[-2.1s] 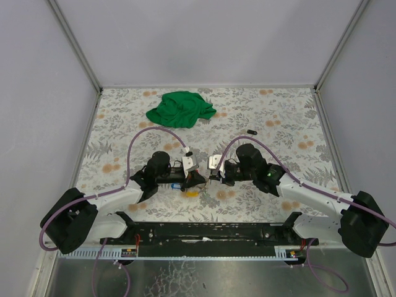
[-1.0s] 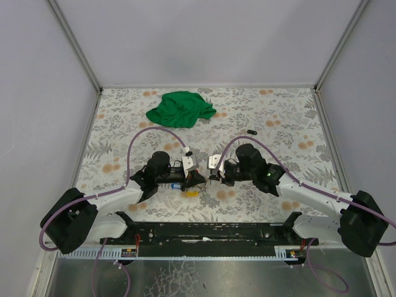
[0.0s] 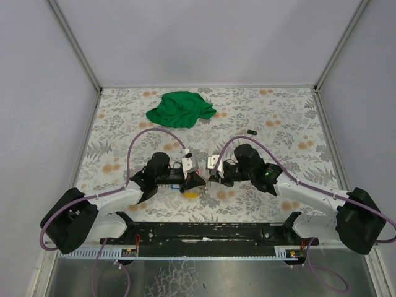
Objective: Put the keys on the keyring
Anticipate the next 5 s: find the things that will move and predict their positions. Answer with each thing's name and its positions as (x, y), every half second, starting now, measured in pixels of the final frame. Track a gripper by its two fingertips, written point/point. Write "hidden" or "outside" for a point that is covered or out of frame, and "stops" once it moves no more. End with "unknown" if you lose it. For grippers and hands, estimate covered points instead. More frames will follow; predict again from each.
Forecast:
robot's left gripper: (206, 183)/(206, 183) (206, 183)/(207, 184) (207, 182)/(207, 182) (206, 177)/(206, 178) (204, 174)/(204, 175) (200, 168)/(202, 171) (205, 175)/(207, 181) (209, 179)/(209, 182) (209, 179)/(209, 180) (206, 176)/(206, 176) (202, 172)/(202, 173)

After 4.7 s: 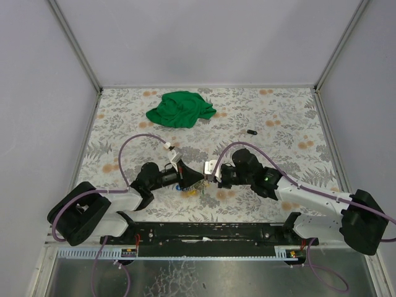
large keyring with colored key tags: (192, 185) (194, 186) (195, 186) (195, 186) (196, 187) (195, 186) (194, 185) (194, 184) (197, 186) (199, 188) (199, 181)
robot's left gripper: (203, 174)/(204, 175) (201, 171)/(203, 173) (206, 174)/(207, 179) (208, 180)/(208, 184) (208, 180)/(208, 180) (205, 175)/(205, 175) (199, 165)/(202, 169) (186, 157)/(193, 161) (190, 168)/(195, 170) (198, 187)/(202, 189) (195, 171)/(200, 173)
robot's right gripper: (207, 179)/(207, 179) (209, 179)/(209, 179) (210, 179)/(210, 179) (209, 181)/(209, 181) (210, 181)/(210, 181) (208, 180)/(208, 180) (209, 178)/(209, 178) (205, 170)/(205, 170) (217, 187)/(217, 187) (215, 193)/(216, 192) (216, 187)/(220, 182)

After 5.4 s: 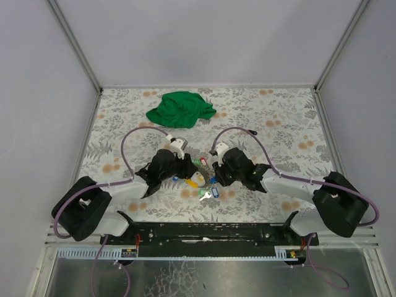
robot's left gripper: (191, 166)/(197, 168) (193, 176)/(198, 178) (194, 177)/(199, 179) (194, 177)/(199, 179) (195, 177)/(200, 179) (194, 174)/(199, 176) (194, 168)/(198, 170) (192, 166)/(198, 169) (182, 173)/(190, 168) (187, 186)/(192, 173) (192, 184)/(193, 172)
robot's right gripper: (216, 178)/(219, 176) (214, 181)/(216, 179) (213, 179)/(214, 177) (212, 181)/(213, 180) (210, 182)/(210, 182) (210, 176)/(210, 176) (206, 169)/(206, 169) (205, 164)/(205, 164) (207, 167)/(207, 167) (206, 168)/(206, 168) (207, 171)/(207, 171)

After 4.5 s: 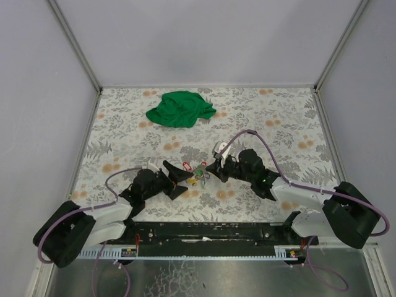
large keyring with colored key tags: (199, 174) (199, 175) (200, 170) (202, 155) (202, 152) (201, 152) stops
robot's left gripper: (188, 188)/(193, 174) (192, 183)/(193, 172) (195, 171)/(195, 170) (198, 149)/(199, 149) (197, 150)/(197, 150) (196, 148)/(196, 149) (197, 155)/(198, 155) stops
robot's right gripper: (206, 168)/(206, 168) (207, 171)/(207, 171) (209, 175)/(209, 175) (216, 171)/(219, 166) (221, 173)/(224, 168) (213, 176)/(214, 173) (209, 175)/(209, 174) (205, 174)/(205, 173) (204, 173)/(205, 172) (203, 172)/(204, 170) (203, 170)/(204, 170)

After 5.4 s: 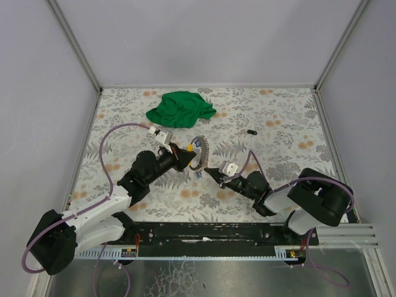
large keyring with colored key tags: (199, 154) (194, 160) (191, 170) (194, 172) (196, 174) (198, 175) stops
robot's left gripper: (195, 152)/(195, 152) (190, 159)/(191, 159) (187, 170)/(188, 169) (183, 175)/(187, 172) (180, 164)/(188, 164) (196, 169)/(203, 175) (201, 174)/(205, 181) (207, 175)/(209, 179) (210, 177)/(211, 180) (211, 180)/(211, 182) (211, 181)/(211, 181)
robot's right gripper: (205, 168)/(205, 168) (206, 170)/(206, 170) (205, 176)/(205, 176) (205, 177)/(205, 177) (210, 174)/(210, 174) (213, 178)/(213, 178) (213, 179)/(213, 179) (213, 180)/(213, 180) (213, 181)/(213, 181) (213, 181)/(213, 181) (214, 179)/(216, 175)

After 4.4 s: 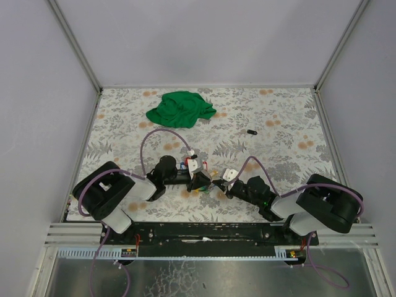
key with black tag: (251, 132) (251, 132) (251, 132) hidden (251, 132) (241, 143) hidden hidden (236, 149) (234, 160) hidden
robot's right gripper: (213, 181)/(213, 181) (214, 181)/(215, 178) (225, 160)/(234, 152) (243, 135)/(252, 133) (243, 130)/(249, 128) (241, 137)/(243, 137) (231, 170)/(234, 169) (236, 145)/(241, 143) (238, 143)/(241, 142) (238, 163)/(242, 161) (238, 173)/(242, 169)

